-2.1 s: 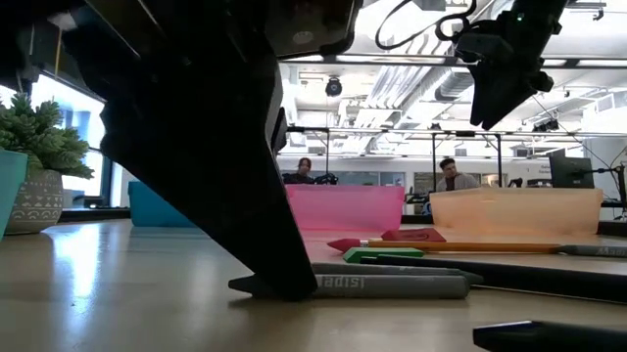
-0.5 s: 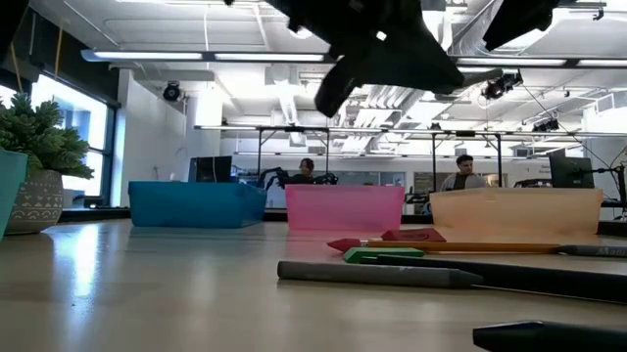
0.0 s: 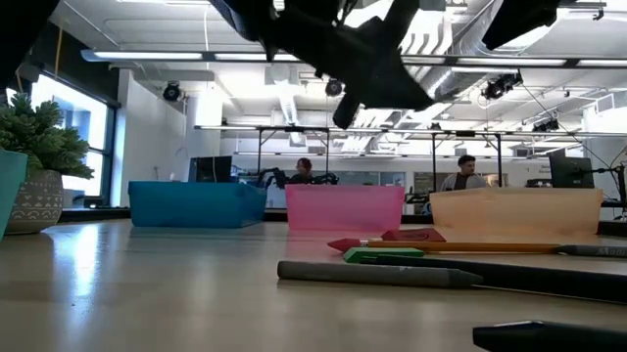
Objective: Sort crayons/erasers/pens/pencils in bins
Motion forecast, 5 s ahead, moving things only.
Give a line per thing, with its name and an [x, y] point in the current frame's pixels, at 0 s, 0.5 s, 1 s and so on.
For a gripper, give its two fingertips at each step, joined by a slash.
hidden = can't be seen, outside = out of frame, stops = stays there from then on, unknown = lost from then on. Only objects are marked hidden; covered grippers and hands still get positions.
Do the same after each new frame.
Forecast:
gray crayon: [431, 104] [370, 137] [341, 174] hidden hidden hidden hidden hidden hidden hidden hidden
robot's left gripper: [428, 102]/[428, 102] [365, 135]/[366, 135] [326, 174]/[326, 173] [321, 176]/[322, 176] [318, 174]/[323, 172] [305, 131]/[310, 127] [280, 136]/[285, 132] [264, 117]/[267, 110] [255, 110]/[258, 101] stops
robot's right gripper: [484, 44]/[488, 49] [481, 46]/[491, 51] [470, 71]/[483, 74] [458, 103]/[470, 107] [453, 106]/[465, 110] [465, 103]/[473, 110] [537, 117]/[545, 127] outside outside outside outside

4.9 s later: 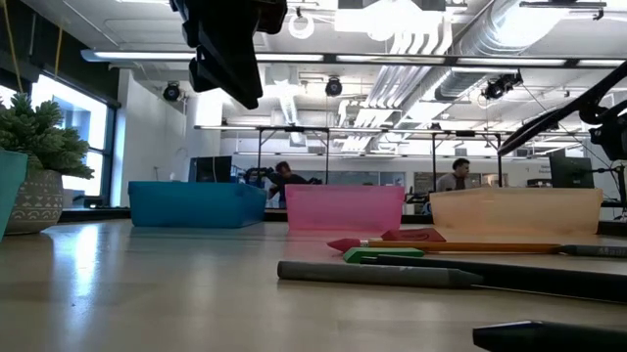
orange pencil with eraser cap: hidden hidden [609, 159] [558, 134] [520, 117] [489, 103] [503, 138] [504, 163] [506, 184] hidden hidden
robot's left gripper: [257, 110]/[260, 102] [256, 111]/[259, 103] [257, 110]/[260, 102] [267, 106]/[271, 98] [274, 101]/[278, 92] [274, 101]/[278, 92] [276, 103]/[280, 95] [276, 103]/[280, 95] [277, 104]/[281, 96] [278, 108]/[286, 95] [318, 68]/[327, 48]
robot's right gripper: outside outside outside [507, 98]/[508, 99] [486, 67]/[486, 67] [482, 57]/[482, 57] [475, 101]/[475, 101] [476, 145]/[476, 144] [476, 174]/[477, 174] [471, 174]/[481, 173] [464, 122]/[473, 127]

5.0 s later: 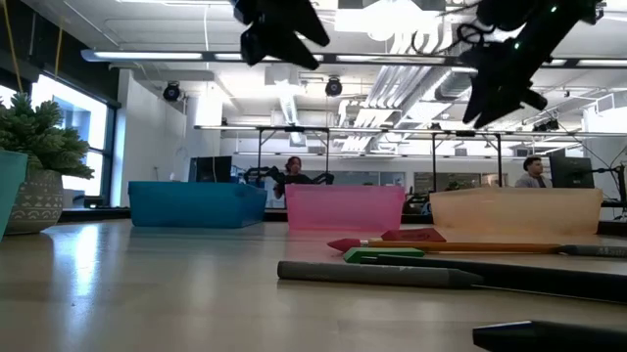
green eraser: [383, 255] [383, 255] [383, 255] [383, 255] [383, 255] [383, 255] [383, 255] [377, 255] [363, 255] [329, 199] hidden
robot's left gripper: [318, 68]/[327, 48] [334, 26]/[345, 5] [344, 69]/[355, 42] [350, 138]/[365, 113] [370, 222]/[386, 218] [363, 252]/[377, 258] [364, 266]/[380, 279] [378, 262]/[386, 271] [376, 269]/[379, 273] [326, 211]/[326, 213] [238, 109]/[237, 109]
robot's right gripper: [464, 122]/[473, 127] [457, 95]/[465, 104] [457, 93]/[466, 102] [460, 96]/[468, 104] [469, 105]/[478, 112] [469, 105]/[478, 112] [469, 105]/[478, 112] [467, 104]/[477, 111] [467, 103]/[476, 111] [459, 92]/[467, 101] [453, 83]/[460, 94]

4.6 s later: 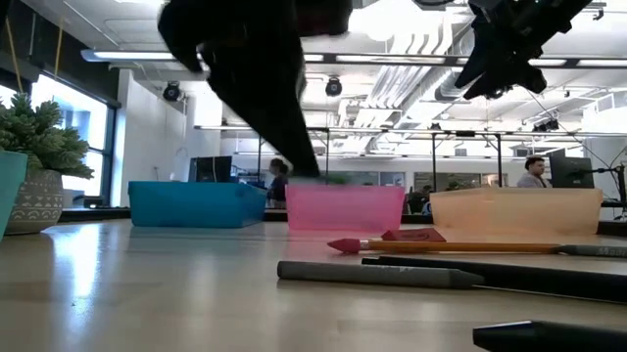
robot's left gripper: [316, 186]/[316, 187] [208, 97]/[206, 97] [24, 63]/[19, 62] outside outside outside outside outside outside [40, 82]/[35, 49] [42, 86]/[39, 53]
robot's right gripper: [456, 88]/[464, 97] [450, 80]/[457, 91] [439, 72]/[444, 83] [432, 43]/[434, 57] [433, 42]/[431, 54] [476, 98]/[466, 106] [501, 179]/[484, 179] [512, 230]/[494, 225] [511, 258]/[497, 253] [496, 254]/[492, 253] [499, 247]/[499, 247]

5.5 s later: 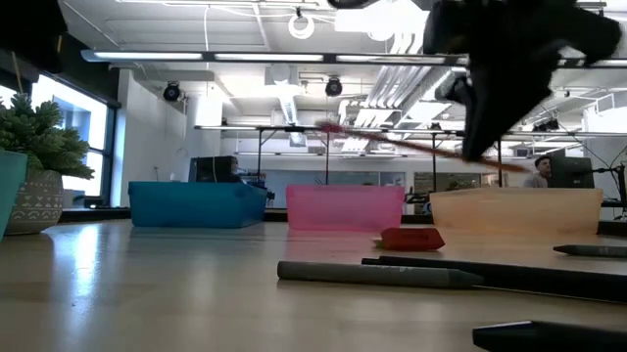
orange pencil with eraser cap: [423, 149] [427, 76] [476, 102] [507, 133] [508, 172] hidden hidden hidden hidden hidden hidden
gray crayon: [379, 275] [379, 275] [379, 275] [379, 275] [379, 275] [379, 275] [379, 275] [379, 275] [379, 275] [376, 276] [331, 266]
robot's left gripper: [62, 82]/[62, 51] [158, 66]/[160, 36] [257, 33]/outside [262, 43]/[267, 15] [276, 85]/[277, 62] [333, 128]/[336, 114] [339, 196]/[340, 193] [331, 260]/[325, 277] [339, 289]/[337, 306] [323, 306]/[321, 309] [298, 311]/[297, 312]
robot's right gripper: [466, 160]/[465, 160] [448, 88]/[448, 88] [494, 108]/[494, 108] [523, 132]/[523, 131] [523, 170]/[523, 170] [517, 193]/[518, 192] [510, 196]/[514, 193] [507, 191]/[513, 187] [499, 167]/[506, 164] [495, 130]/[501, 130] [496, 125]/[501, 126]

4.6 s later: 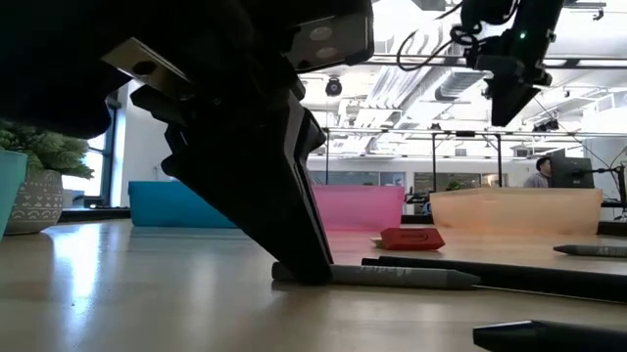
gray crayon: [375, 276] [319, 264] [291, 219] [320, 143] [353, 123] [347, 149] [331, 174] [328, 181] hidden hidden hidden
robot's left gripper: [316, 309]/[316, 311] [287, 301]/[286, 301] [251, 249]/[251, 250] [299, 143]/[299, 143] [340, 129]/[340, 129] [334, 142]/[334, 142] [320, 173]/[320, 173] [319, 176]/[319, 176] [314, 164]/[322, 161] [283, 118]/[288, 115] [240, 101]/[245, 98]
robot's right gripper: [495, 126]/[501, 127] [496, 125]/[501, 125] [497, 126]/[502, 126] [500, 126]/[505, 126] [501, 126]/[505, 127] [483, 116]/[488, 119] [437, 76]/[439, 85] [430, 105]/[425, 113] [439, 156]/[429, 162] [441, 198]/[427, 200] [430, 223]/[416, 221]

